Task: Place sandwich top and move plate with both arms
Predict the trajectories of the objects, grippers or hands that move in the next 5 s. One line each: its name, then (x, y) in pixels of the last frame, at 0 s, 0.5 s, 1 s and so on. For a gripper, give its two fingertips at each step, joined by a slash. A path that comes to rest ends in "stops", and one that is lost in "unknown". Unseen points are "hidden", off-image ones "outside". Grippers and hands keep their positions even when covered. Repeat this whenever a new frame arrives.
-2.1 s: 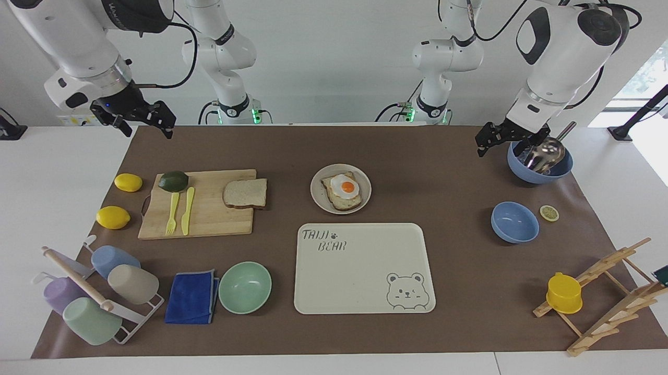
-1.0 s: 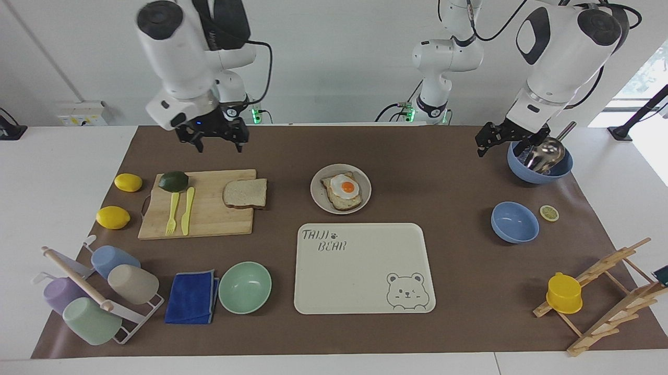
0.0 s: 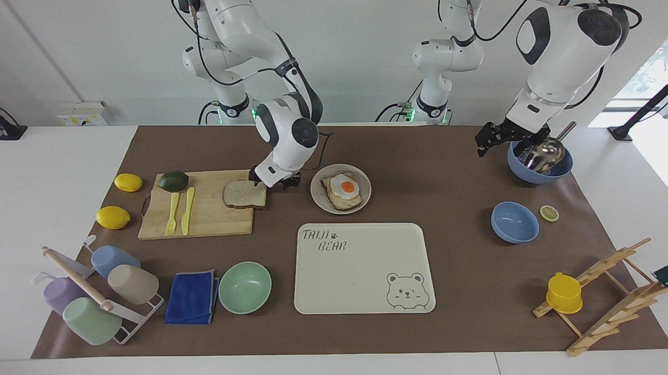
plain bread slice: (245, 193) (245, 193) (245, 193) (243, 194) (270, 186) (316, 175) (328, 185) (337, 185) stops
robot's left gripper: (483, 154)/(516, 153) (483, 154)/(516, 153) (483, 154)/(516, 153) (483, 154)/(516, 153) (483, 154)/(516, 153) (483, 154)/(516, 153) (484, 154)/(517, 153) (485, 154)/(518, 153) (480, 158)/(513, 157) (425, 174)/(455, 175) (377, 180)/(404, 183)
robot's right gripper: (256, 184)/(282, 188) (248, 187)/(274, 191) (247, 187)/(271, 191) (253, 188)/(261, 189) (285, 172)/(289, 172) (324, 165)/(327, 165) (337, 174)/(340, 174) (341, 173)/(355, 174) (298, 174)/(329, 177) (230, 159)/(265, 166) (160, 136)/(198, 141)

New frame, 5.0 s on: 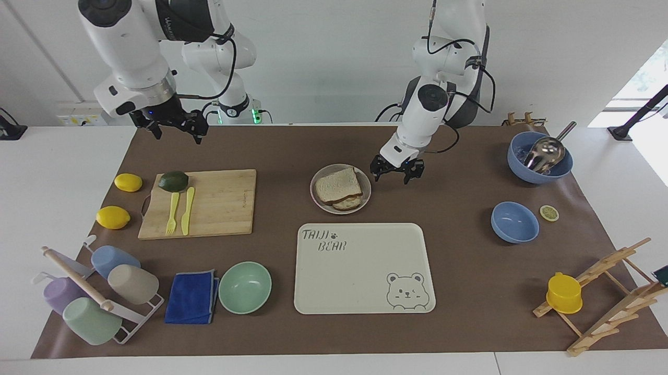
plain bread slice: (338, 185) (338, 185) (338, 185) (338, 185) (339, 184) (340, 190) (357, 209) (363, 250) (364, 268) stops
round beige plate: (340, 189) (340, 189) (340, 189) (340, 189) (341, 187) (347, 191) (364, 210) (370, 250) (371, 268) stops
bread slice with fried egg: (342, 191) (342, 191) (342, 191) (342, 191) (343, 190) (348, 194) (364, 215) (371, 256) (372, 272) stops
robot's left gripper: (377, 180)/(404, 183) (366, 182)/(391, 184) (363, 183)/(381, 185) (362, 185)/(375, 186) (366, 185)/(368, 185) (373, 186)/(374, 186) (396, 204)/(397, 204) (401, 248)/(403, 247) (400, 257)/(402, 257) (398, 258)/(406, 257) (424, 255)/(450, 251)
robot's right gripper: (160, 136)/(198, 141) (151, 134)/(189, 139) (149, 132)/(187, 135) (149, 133)/(187, 136) (148, 133)/(186, 136) (146, 133)/(184, 135) (148, 134)/(186, 135) stops

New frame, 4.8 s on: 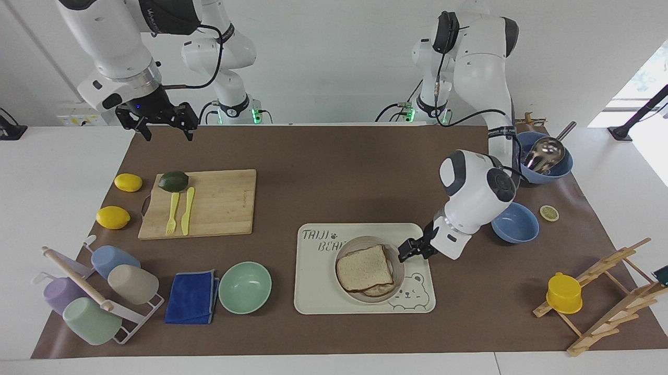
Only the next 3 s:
robot's left gripper: (402, 260)/(423, 257) (465, 227)/(494, 223) (486, 176)/(518, 173) (476, 156)/(507, 154) (484, 147)/(517, 146) stops

